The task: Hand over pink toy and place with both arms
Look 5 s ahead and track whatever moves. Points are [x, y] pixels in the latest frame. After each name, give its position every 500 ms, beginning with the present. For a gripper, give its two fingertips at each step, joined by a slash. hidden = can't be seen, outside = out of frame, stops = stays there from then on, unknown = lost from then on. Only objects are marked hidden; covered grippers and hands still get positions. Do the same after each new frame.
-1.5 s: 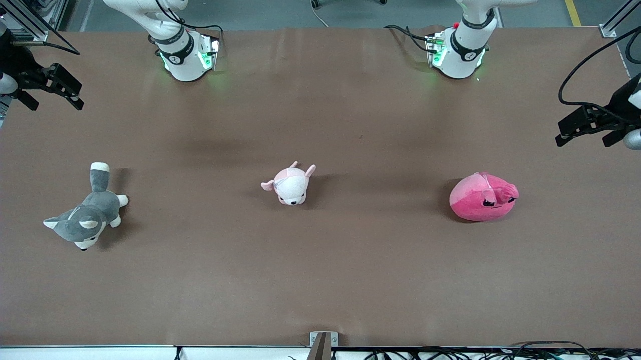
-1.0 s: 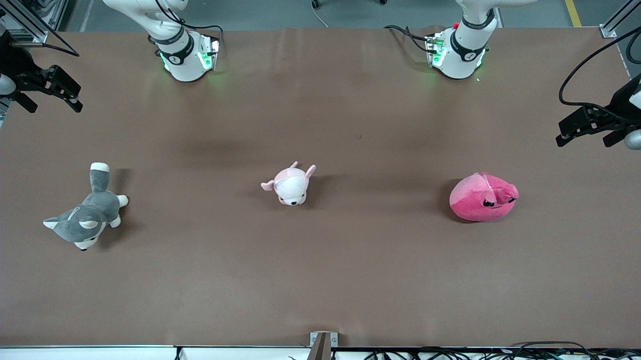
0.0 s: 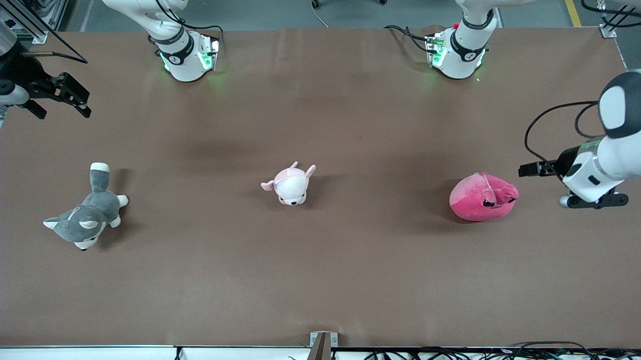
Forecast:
bright pink round plush toy: [483, 197] [482, 197] [482, 197] [460, 191] [414, 177] [367, 164] [327, 150] [293, 137] [280, 132] stops
robot's left gripper: [522, 173]/[555, 171] [509, 190]/[539, 186] [500, 194]/[520, 190] [506, 196]/[509, 195] [460, 185]/[463, 183] [385, 153]/[389, 152] [313, 118]/[317, 117] [281, 106]/[285, 106] [276, 109]/[279, 109] stops
robot's right gripper: [46, 116]/[88, 115] [70, 121]/[107, 117] [81, 134]/[116, 130] [97, 132]/[129, 127] [114, 133]/[138, 128] [136, 131]/[154, 125] [161, 126]/[175, 119] [192, 128]/[206, 120] [214, 131]/[228, 122] [231, 127]/[245, 118] [244, 121]/[258, 112]

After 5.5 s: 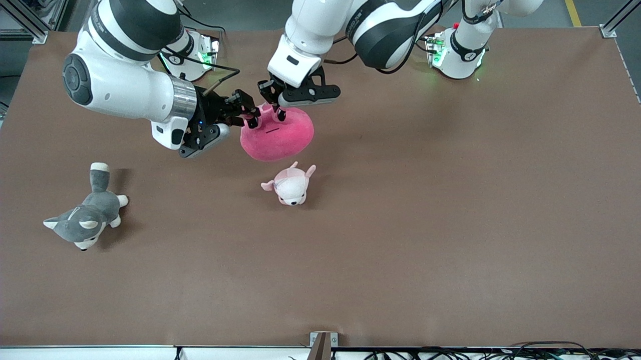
bright pink round plush toy: [276, 133] [280, 132] [278, 132] [248, 143] [195, 182] [188, 203] [186, 206] [185, 201] [187, 199] [185, 201] [183, 203]
robot's left gripper: [274, 108]/[278, 108] [275, 108]/[278, 108] [271, 110]/[283, 108] [284, 99]/[320, 97] [392, 82]/[435, 80] [475, 100]/[520, 96] [544, 122]/[588, 122] [561, 130]/[604, 129] [563, 134]/[607, 133] [564, 142]/[606, 141] [562, 143]/[605, 142]
robot's right gripper: [244, 122]/[259, 112] [251, 118]/[257, 115] [253, 115]/[256, 114] [226, 125]/[228, 124] [175, 169]/[177, 169] [168, 197]/[170, 196] [162, 196]/[163, 196] [163, 192]/[164, 191] [165, 192]/[167, 191] [156, 197]/[162, 194] [97, 173]/[118, 170]

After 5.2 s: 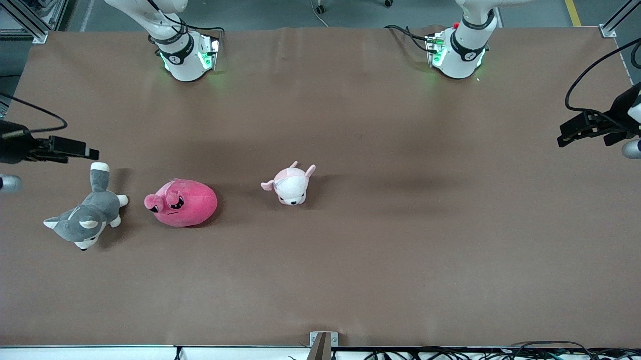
robot's right gripper: [69, 159]/[97, 156] [15, 157]/[57, 156] [12, 166]/[56, 166] [15, 156]/[59, 156] [24, 146]/[66, 146] stops

